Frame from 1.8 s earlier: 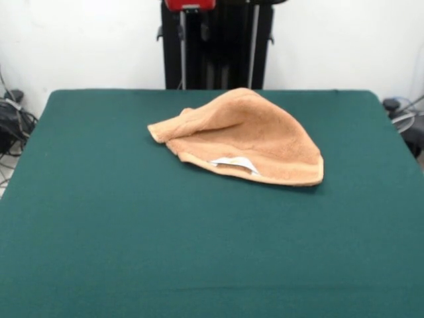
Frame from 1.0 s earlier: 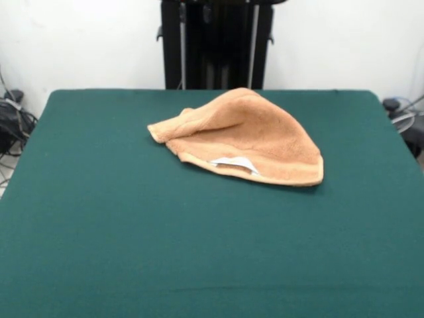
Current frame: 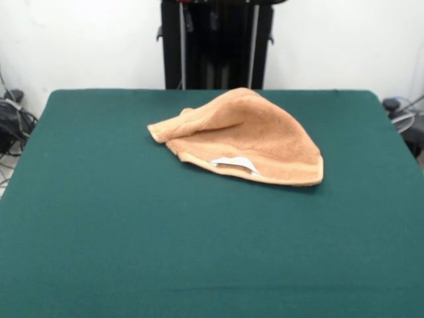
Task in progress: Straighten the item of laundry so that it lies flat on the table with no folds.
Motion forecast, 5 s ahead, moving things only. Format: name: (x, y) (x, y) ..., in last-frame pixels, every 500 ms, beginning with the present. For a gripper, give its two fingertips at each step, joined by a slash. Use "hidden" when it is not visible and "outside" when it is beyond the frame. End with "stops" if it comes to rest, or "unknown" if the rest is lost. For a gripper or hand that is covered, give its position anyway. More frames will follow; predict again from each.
gripper: (216, 27)/(197, 30) (219, 33)/(199, 36) (229, 48)/(210, 51) (245, 67)/(226, 72) (250, 89)/(230, 93) (244, 100)/(224, 104) (235, 100)/(214, 103) (228, 104)/(207, 107) (228, 119)/(206, 122) (242, 135)/(219, 138) (236, 141)/(214, 144)

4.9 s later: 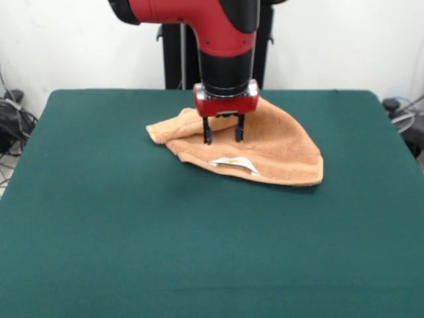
gripper: (239, 140)/(217, 143) (231, 143)/(210, 145) (234, 146)/(213, 149) (235, 148)/(215, 151) (234, 150)/(214, 153) (234, 150)/(214, 153) (234, 151)/(213, 154) (233, 152)/(213, 154) (232, 153)/(212, 155) (215, 154)/(215, 154) (215, 154)/(215, 154)

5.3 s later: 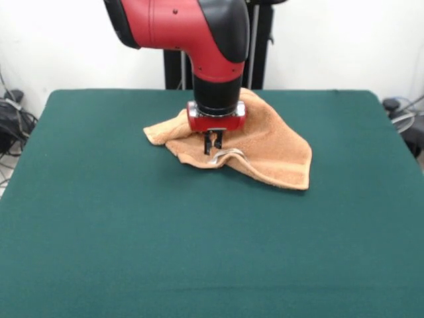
orange towel: (236, 138) (236, 138) (237, 140) (244, 144) (250, 151) (257, 159) (265, 168) (267, 175) (276, 184) (278, 200) (278, 200)
gripper: (215, 154)/(215, 154) (216, 154)/(216, 154) (216, 151)/(216, 151) (225, 145)/(225, 145) (235, 152)/(235, 152) (244, 159)/(244, 159) (255, 165)/(255, 165) (258, 168)/(258, 168) (270, 171)/(267, 172) (286, 170)/(260, 175) (285, 170)/(258, 175)

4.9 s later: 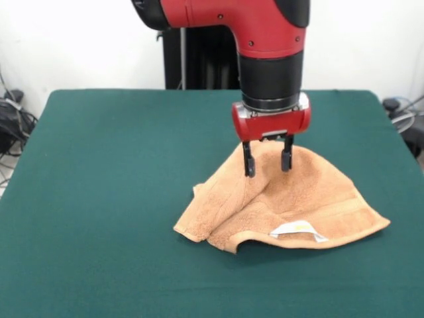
gripper: (286, 170)/(260, 175) (279, 167)/(254, 172) (258, 159)/(233, 163) (242, 162)/(218, 165) (252, 161)/(229, 165) (259, 157)/(236, 161) (255, 152)/(232, 156) (251, 153)/(229, 157) (238, 159)/(216, 162) (242, 170)/(221, 173) (237, 171)/(226, 173)

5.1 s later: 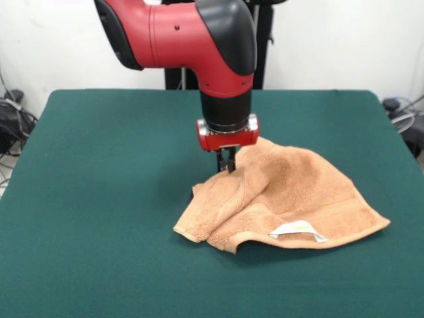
orange towel: (278, 200) (278, 200) (277, 197) (275, 194) (270, 187) (265, 180) (254, 168) (248, 156) stops
gripper: (230, 172)/(230, 172) (230, 172)/(230, 172) (228, 163)/(228, 163) (228, 145)/(228, 145) (231, 129)/(231, 129) (229, 113)/(229, 113) (224, 97)/(224, 97) (228, 85)/(226, 85) (236, 79)/(217, 80) (236, 76)/(217, 76) (231, 77)/(212, 77)

